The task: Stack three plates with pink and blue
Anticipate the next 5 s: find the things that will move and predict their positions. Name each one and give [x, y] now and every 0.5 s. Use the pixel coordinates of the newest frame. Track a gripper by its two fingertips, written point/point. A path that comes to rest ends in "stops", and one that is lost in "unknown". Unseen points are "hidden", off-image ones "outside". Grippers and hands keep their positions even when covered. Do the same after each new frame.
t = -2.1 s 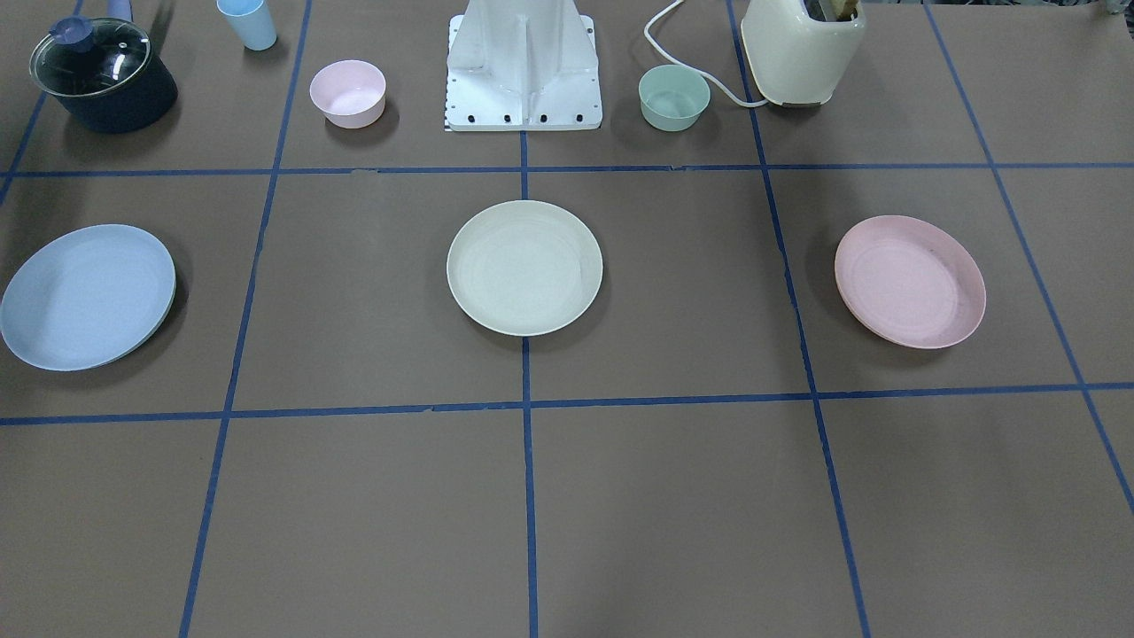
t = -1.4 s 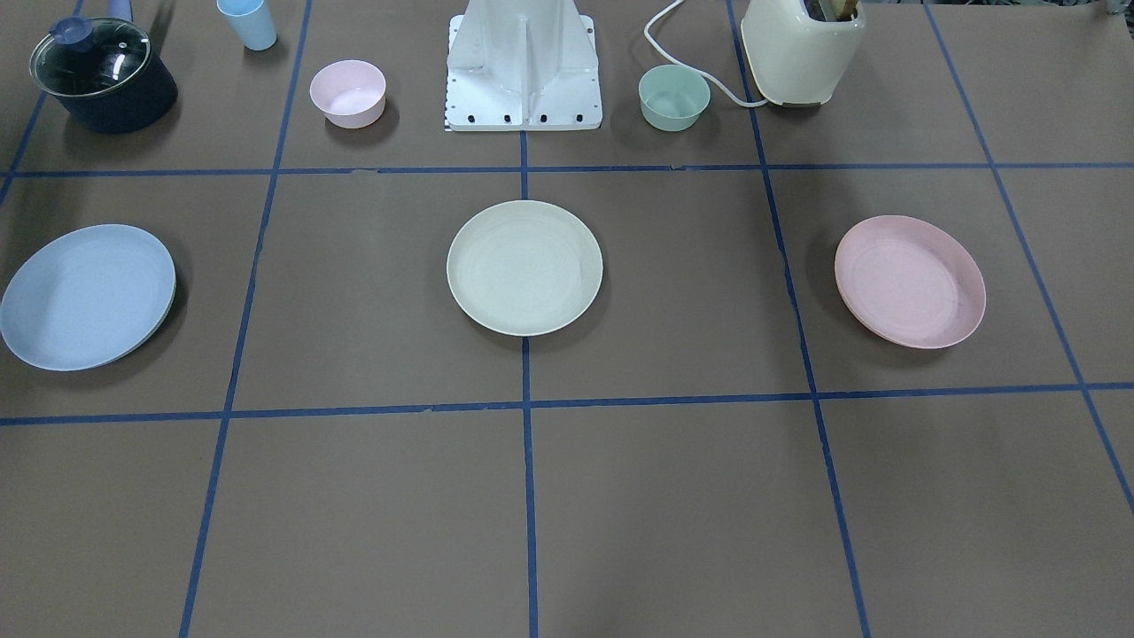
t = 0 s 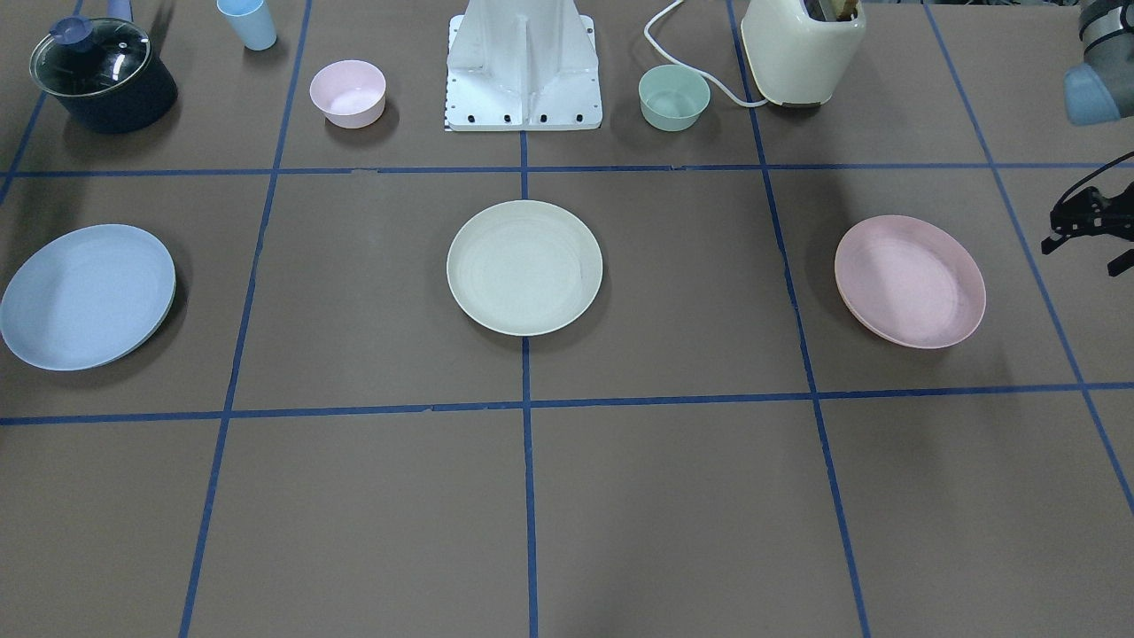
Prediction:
pink plate: [911, 282] [911, 282] [911, 282] [911, 282] [913, 282] [913, 282] [913, 282] [910, 280] [905, 276] [835, 263] [764, 249]
robot's left gripper: [1109, 270]/[1047, 250] [1048, 295]/[992, 278] [1020, 296]/[971, 281] [999, 295]/[975, 288] [985, 293]/[985, 292] [993, 296]/[975, 291] [993, 296]/[974, 291] [981, 294]/[963, 289] [966, 291]/[962, 290] [943, 279]/[940, 278] [893, 263]/[890, 262]

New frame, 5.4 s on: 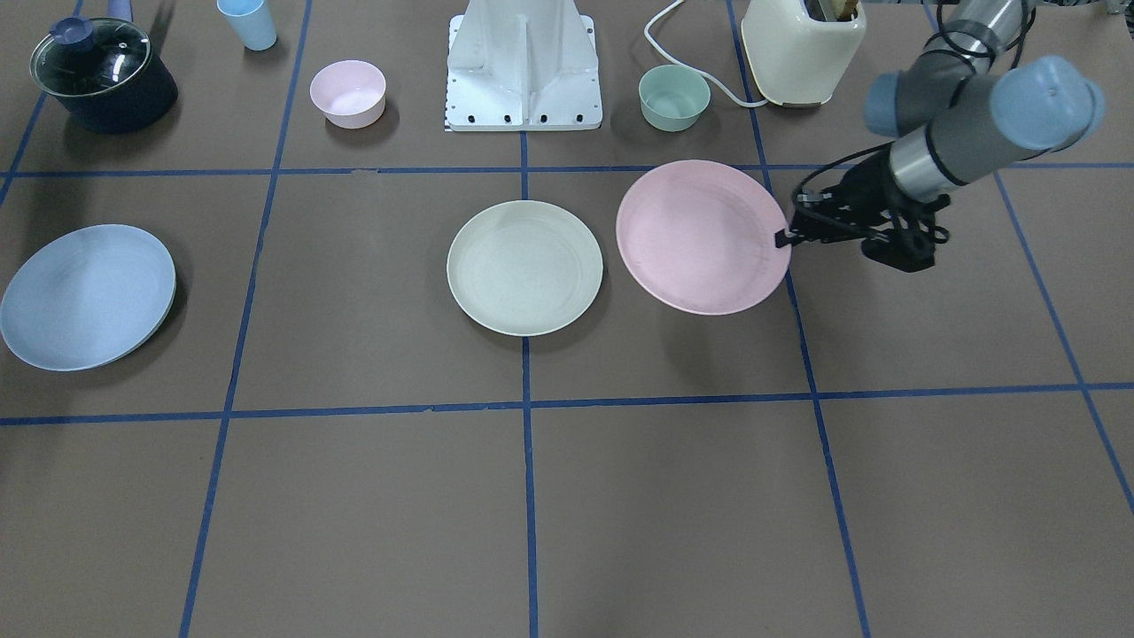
pink plate: [703, 237] [613, 236] [523, 234] [520, 257] stops
blue plate: [89, 296] [89, 296] [89, 296] [89, 296] [89, 296] [89, 296] [89, 296] [89, 295] [90, 295] [132, 294] [229, 295]
robot's left gripper: [776, 244]/[773, 243] [642, 227]/[640, 226] [599, 235]/[596, 235] [594, 245]/[591, 244] [614, 247]/[577, 239] [646, 262]/[605, 254] [665, 270]/[623, 265] [667, 271]/[624, 265] [670, 269]/[627, 264] [673, 269]/[631, 263] [680, 266]/[638, 258]
robot's right gripper: outside outside outside outside outside outside [13, 278]/outside [26, 280]/outside [23, 286]/outside [22, 290]/[16, 291] [60, 292]/[57, 292]

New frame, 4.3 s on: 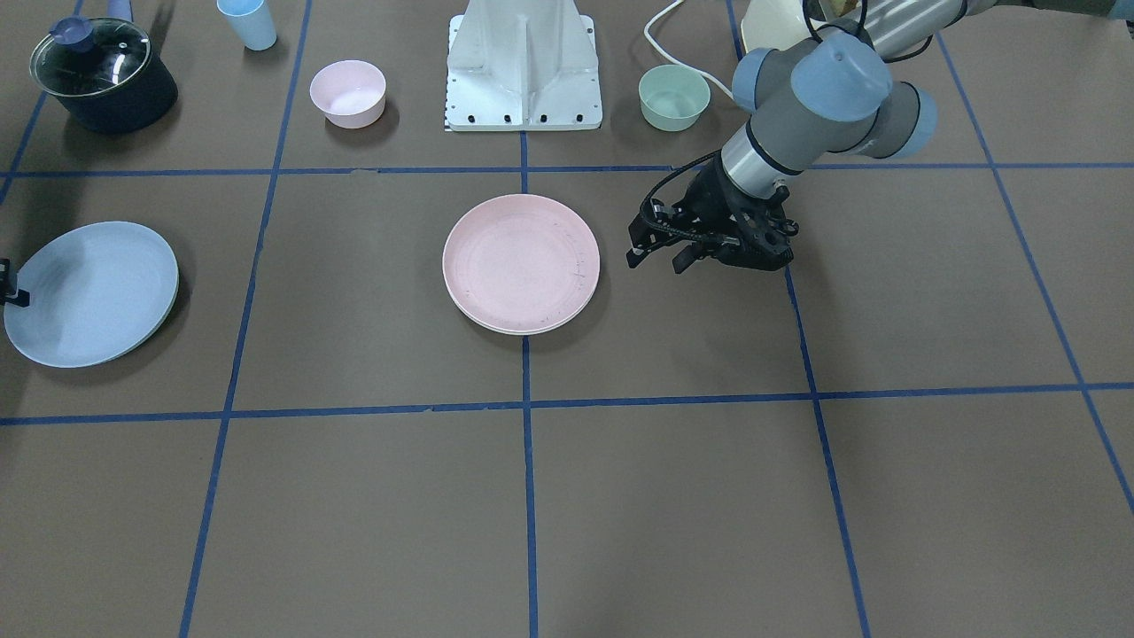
blue plate: [90, 294] [188, 295] [285, 295] [378, 293] [442, 276] [506, 258] [518, 257] stops
robot's left gripper: [673, 269]/[630, 263] [676, 266]/[633, 260] [701, 271]/[658, 260] [738, 274]/[694, 261] [745, 275]/[701, 261] [744, 273]/[701, 259] [744, 273]/[701, 259] [745, 273]/[702, 259] [771, 271]/[728, 256] [879, 269]/[834, 250] [1029, 274]/[978, 255]
robot's right gripper: [17, 290]/[10, 292] [40, 289]/[35, 290] [119, 287]/[116, 287] [324, 264]/[321, 264] [430, 237]/[427, 237] [440, 230]/[437, 230] [445, 224]/[442, 224] [456, 227]/[442, 225] [421, 243]/[376, 234] [245, 275]/[193, 266] [37, 265]/outside

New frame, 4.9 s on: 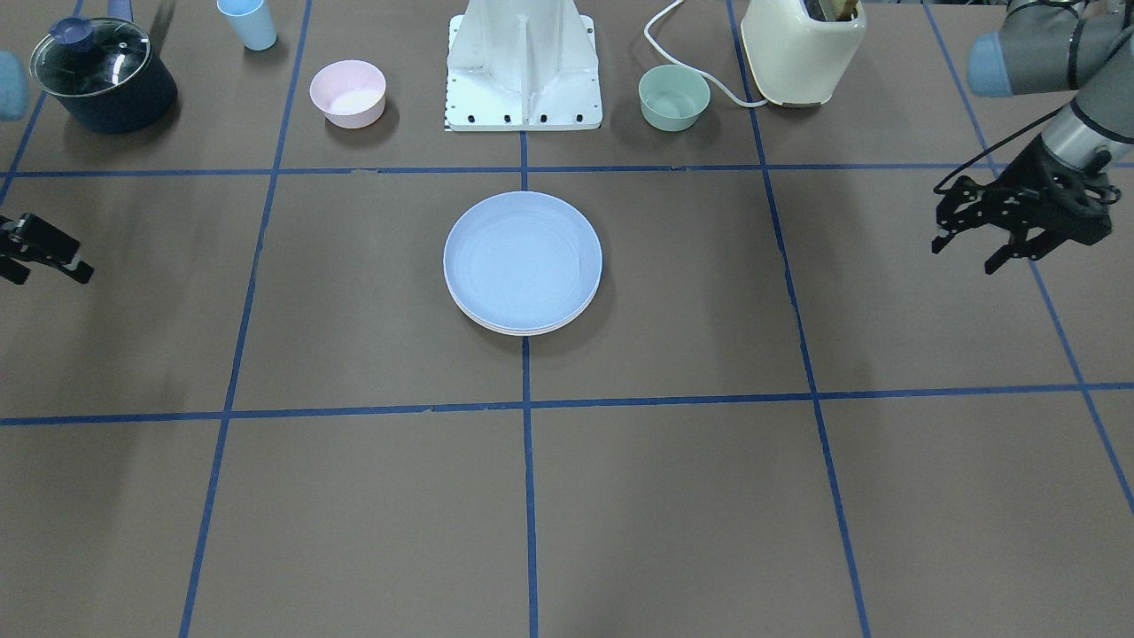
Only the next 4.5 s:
robot's left gripper: [981, 270]/[932, 251] outside/[1098, 256] outside outside outside outside outside outside outside outside
robot's right gripper: [83, 269]/[24, 269] outside outside outside outside outside outside outside outside outside

